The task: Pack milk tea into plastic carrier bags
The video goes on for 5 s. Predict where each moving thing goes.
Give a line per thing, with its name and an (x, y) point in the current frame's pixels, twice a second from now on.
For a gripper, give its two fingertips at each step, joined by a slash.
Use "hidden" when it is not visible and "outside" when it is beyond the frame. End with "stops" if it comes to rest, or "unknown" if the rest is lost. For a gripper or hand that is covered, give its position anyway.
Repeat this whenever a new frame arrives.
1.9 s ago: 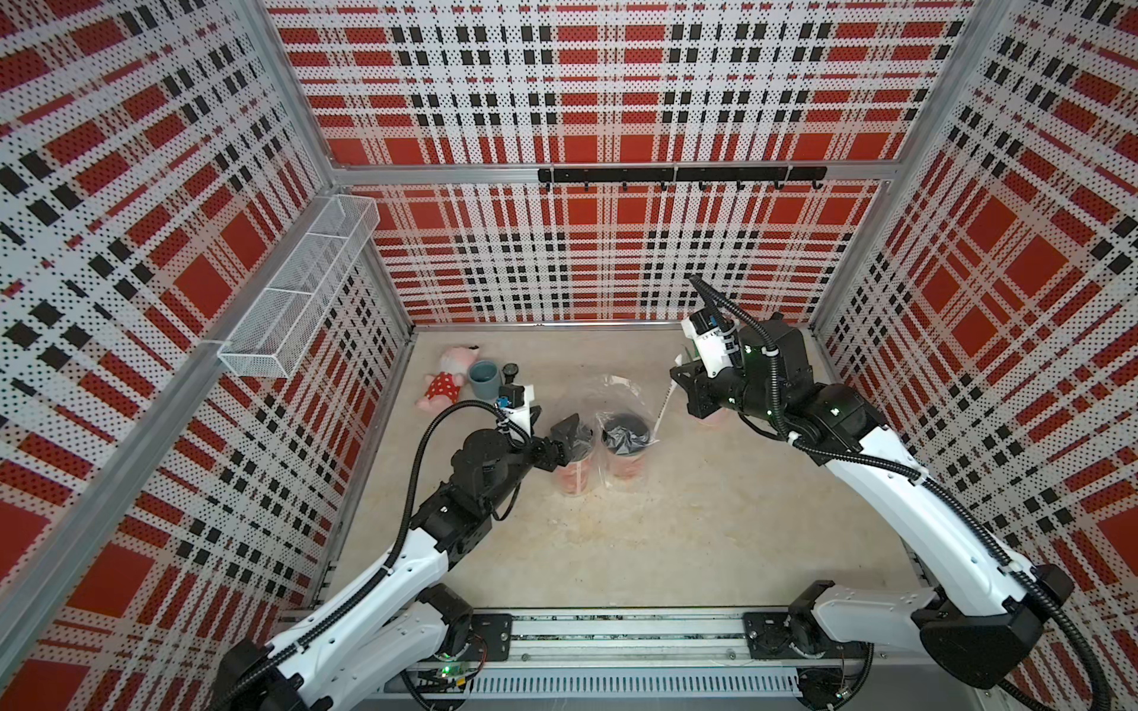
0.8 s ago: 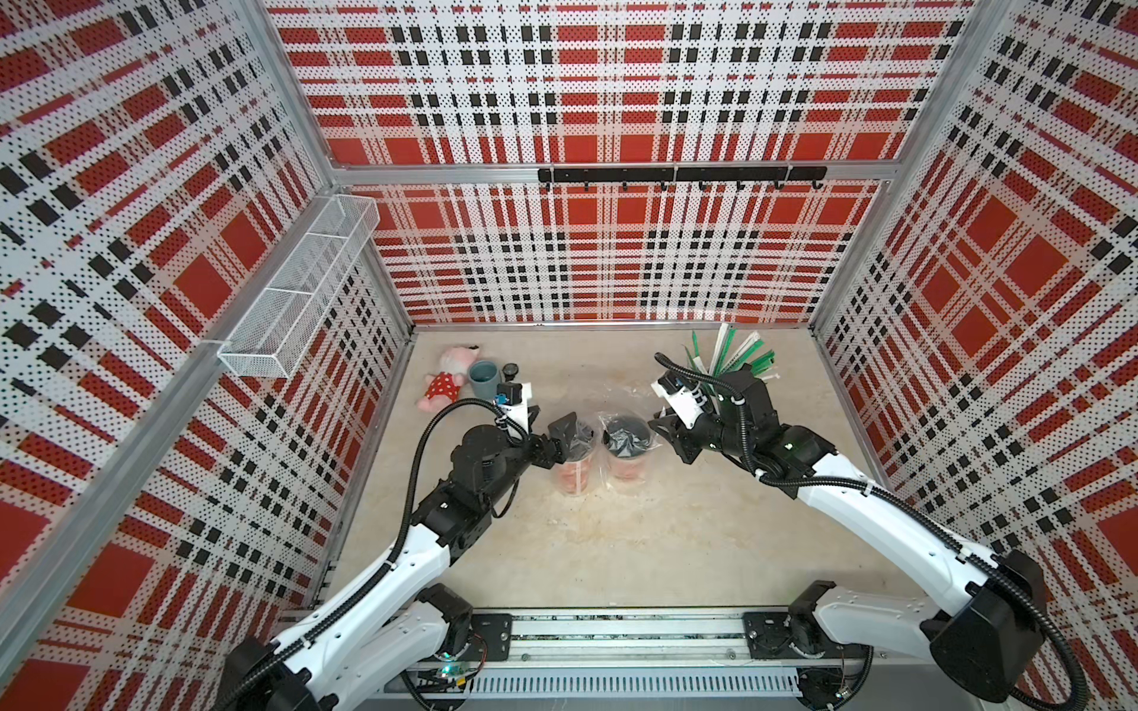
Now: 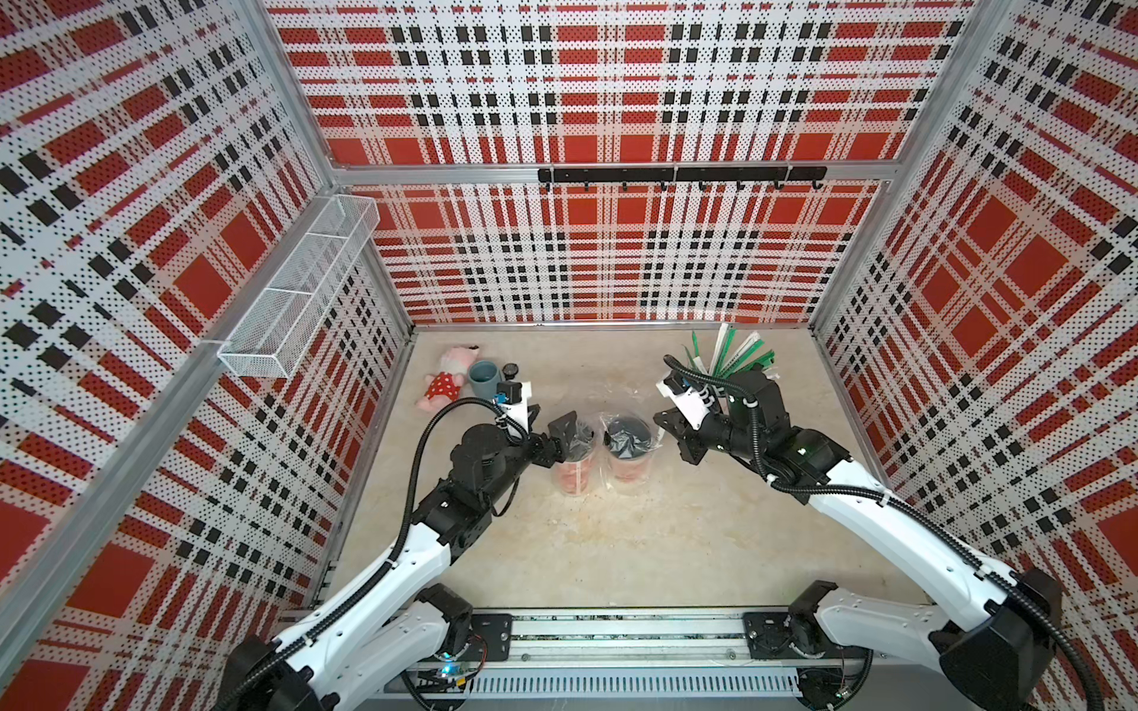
green wrapped straw: (722, 361) (722, 361) (722, 361) (722, 361) (722, 361) hidden hidden hidden hidden hidden (718, 332)
robot's left gripper: (539, 407)/(575, 415) (540, 408)/(576, 416) (541, 407)/(576, 415) (540, 407)/(576, 415) (541, 407)/(576, 415) (535, 405)/(577, 414) (508, 396)/(552, 398) (498, 397)/(538, 394) (498, 400)/(537, 397) (502, 400)/(538, 398) (513, 408)/(543, 406)
robot's right gripper: (655, 420)/(656, 419) (651, 425)/(655, 419) (660, 417)/(661, 415) (655, 421)/(656, 419) (650, 429)/(654, 424) (664, 415)/(674, 405) (695, 383)/(709, 378) (700, 377)/(707, 375) (705, 369)/(707, 368) (725, 352)/(726, 352) (756, 308)/(757, 308)

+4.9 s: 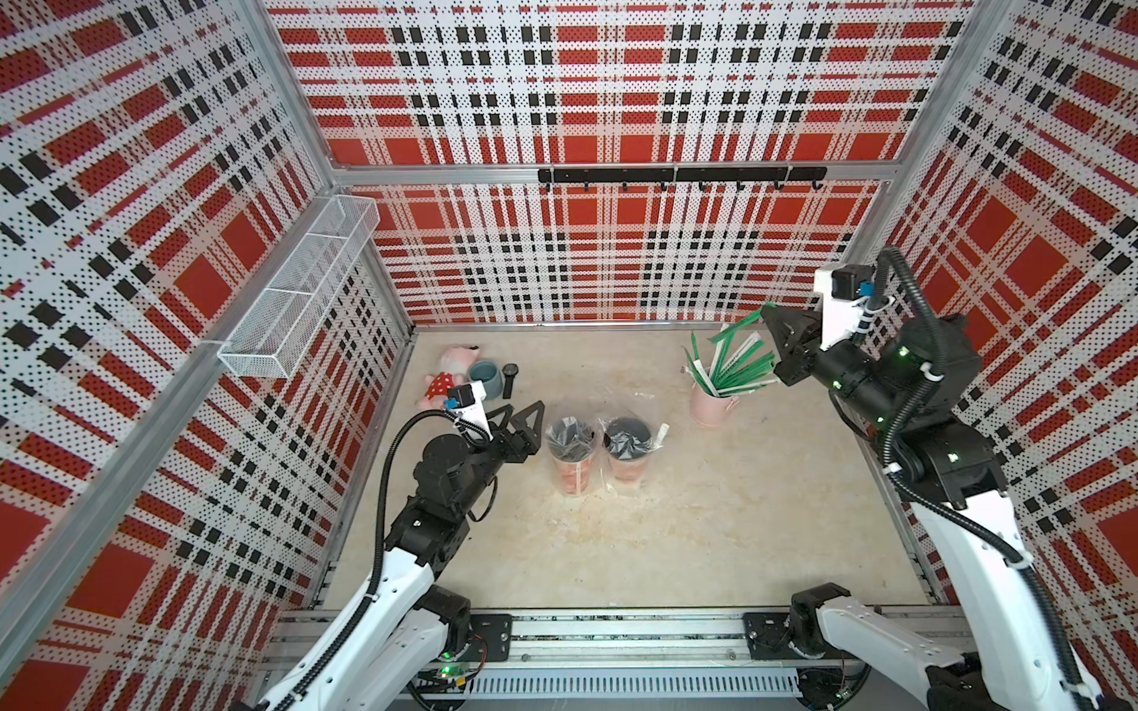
green wrapped straw: (742, 324) (625, 365) (591, 383) (579, 387) (572, 390) (564, 396) (565, 400) (564, 410) (557, 414) stops
robot's right gripper: (762, 309)/(763, 308) (651, 340)/(651, 339) (609, 354)/(610, 353) (598, 358)/(598, 357) (587, 357)/(587, 356) (579, 363)/(579, 362) (570, 373)/(571, 372) (563, 382)/(563, 382) (556, 398)/(560, 393) (555, 386)/(560, 379) (544, 383)/(544, 381)

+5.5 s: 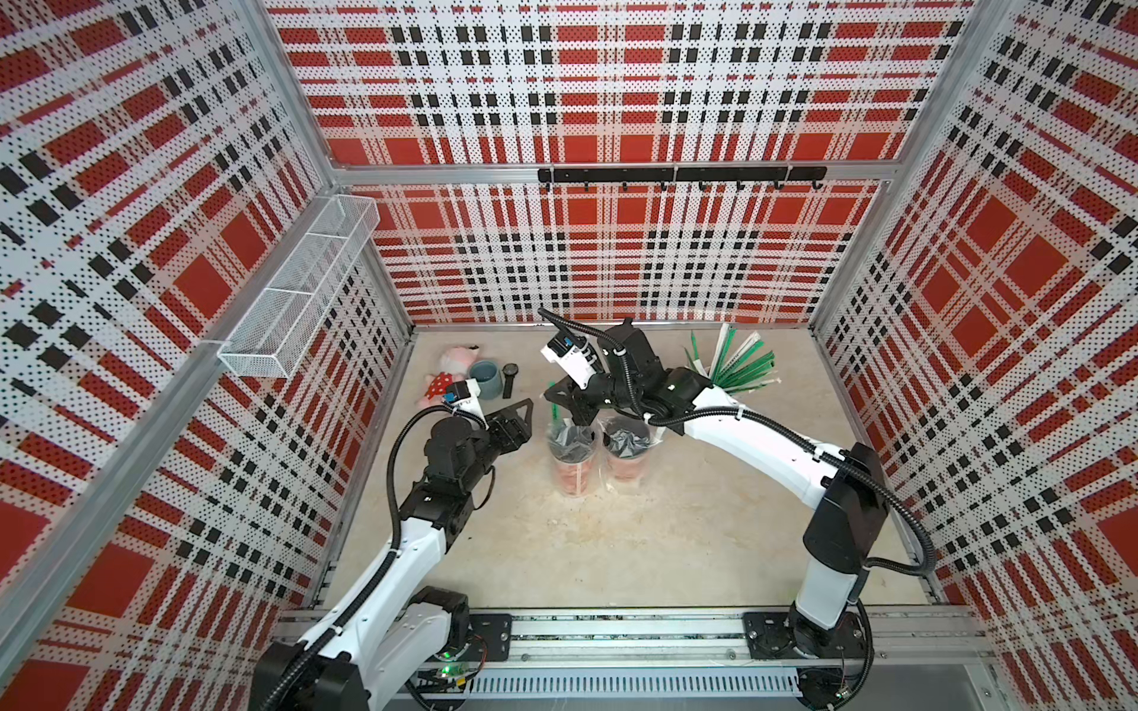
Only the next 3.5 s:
robot's left gripper: (505, 412)/(531, 402) (505, 411)/(530, 402) (503, 411)/(528, 401) (502, 411)/(528, 401) (481, 397)/(517, 382) (422, 460)/(466, 437) (417, 435)/(461, 418) (431, 421)/(475, 409)
robot's right gripper: (546, 396)/(547, 395) (548, 393)/(551, 390) (546, 390)/(548, 388) (549, 404)/(551, 402) (578, 393)/(610, 361) (772, 416)/(821, 427) (746, 418)/(790, 421) (748, 411)/(793, 415)

